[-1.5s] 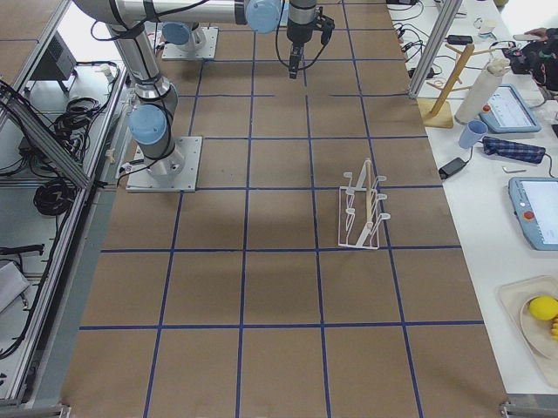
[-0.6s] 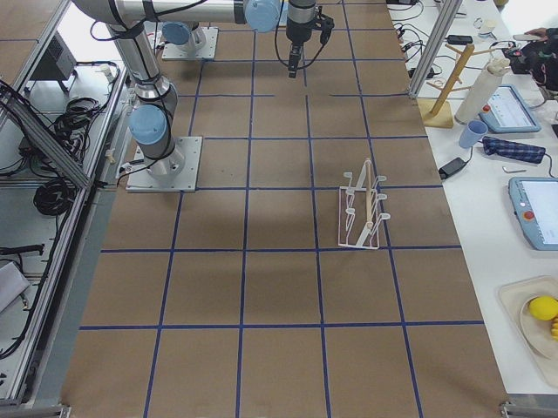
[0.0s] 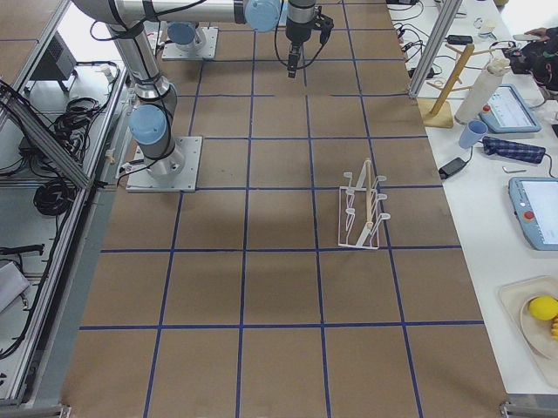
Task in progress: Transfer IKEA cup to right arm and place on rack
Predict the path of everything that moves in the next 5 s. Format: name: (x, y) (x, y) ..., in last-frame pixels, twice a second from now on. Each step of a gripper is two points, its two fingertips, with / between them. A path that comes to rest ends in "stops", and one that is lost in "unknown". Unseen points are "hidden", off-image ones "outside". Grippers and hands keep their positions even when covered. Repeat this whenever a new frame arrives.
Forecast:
robot's left gripper: outside outside outside outside outside outside outside outside outside (294, 0)/(288, 3) (292, 1)/(290, 2)
robot's right gripper: (297, 60)/(292, 77) (296, 61)/(291, 78) (296, 60)/(292, 78) (294, 54)/(291, 73) (297, 19)/(292, 43) outside/(294, 7) outside outside stops

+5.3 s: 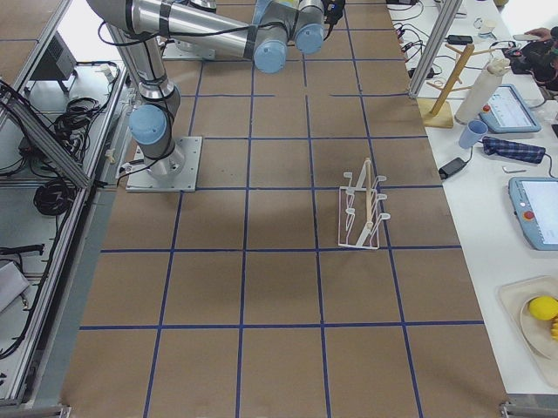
robot's left gripper: (291, 0)/(291, 1) outside outside outside outside outside outside outside stops
robot's right gripper: outside outside outside outside outside/(313, 2) outside outside outside outside stops

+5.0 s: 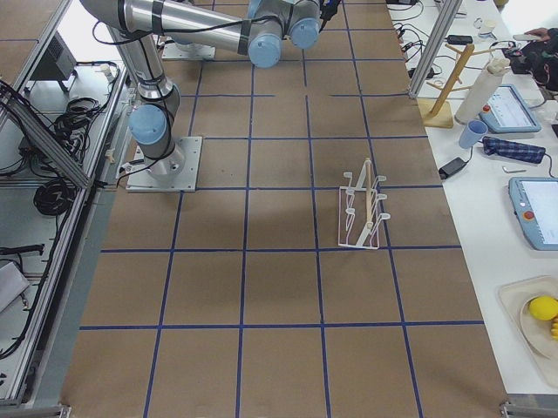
yellow cup: hidden hidden hidden hidden hidden hidden hidden (300, 61) (304, 89) (313, 112) (323, 132)
robot's left gripper: outside outside outside outside outside outside outside outside/(300, 2) outside stops
robot's right gripper: outside outside outside outside outside outside (324, 15)/(316, 33) (311, 51)/(308, 69) (309, 78)/(311, 93) (318, 97)/(324, 109) (330, 127)/(336, 140)

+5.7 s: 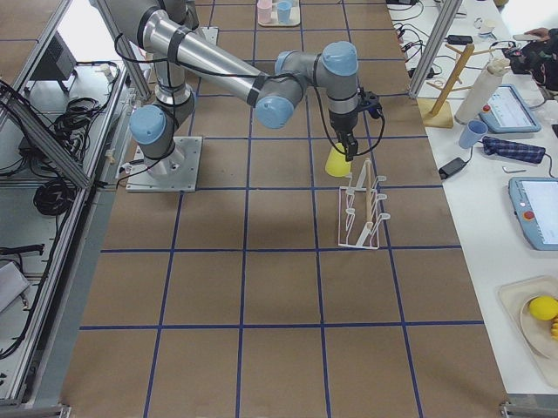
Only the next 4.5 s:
yellow cup: (338, 161) (341, 167) (343, 173) (342, 177) (340, 181) stops
robot's right gripper: (343, 147)/(350, 160) (345, 153)/(352, 166) (349, 160)/(355, 173) (348, 164)/(353, 178) (346, 169)/(352, 182) (345, 165)/(353, 186) (336, 151)/(344, 172) (316, 118)/(321, 139) (302, 82)/(304, 101) (291, 62)/(292, 80)

